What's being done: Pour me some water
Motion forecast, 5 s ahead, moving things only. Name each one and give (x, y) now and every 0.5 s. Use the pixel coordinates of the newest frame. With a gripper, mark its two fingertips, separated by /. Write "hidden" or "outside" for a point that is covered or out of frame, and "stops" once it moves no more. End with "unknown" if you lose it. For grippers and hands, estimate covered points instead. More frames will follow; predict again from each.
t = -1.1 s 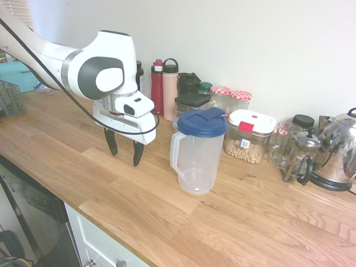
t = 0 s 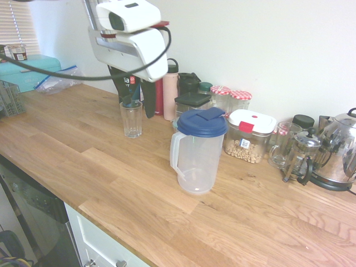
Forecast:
clear plastic pitcher with blue lid: (199, 150) (199, 150) (199, 150) (199, 150) (199, 150) (195, 141) (174, 115) (142, 99) (129, 103) (136, 112) (144, 113)
gripper: (156, 114)/(135, 102) (176, 136)/(153, 123) (191, 142)/(168, 130) (195, 149)/(176, 138) (191, 147)/(180, 141) (185, 145)/(183, 144) (162, 102)/(160, 101) (133, 84)/(130, 84) (132, 85)/(130, 85) (140, 86)/(138, 87) (149, 87)/(147, 88)

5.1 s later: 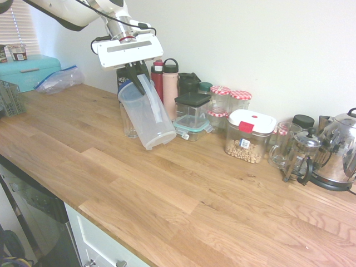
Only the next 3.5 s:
clear plastic pitcher with blue lid: (146, 113) (149, 114) (141, 94) (144, 96) (164, 126) (200, 138) (208, 148) (207, 156)
gripper: (149, 87)/(148, 88) (151, 88)/(150, 89) (149, 80)/(148, 80) (149, 62)/(146, 62) (166, 115)/(163, 115) (195, 132)/(193, 131) (194, 151)/(192, 151) (197, 152)/(195, 151)

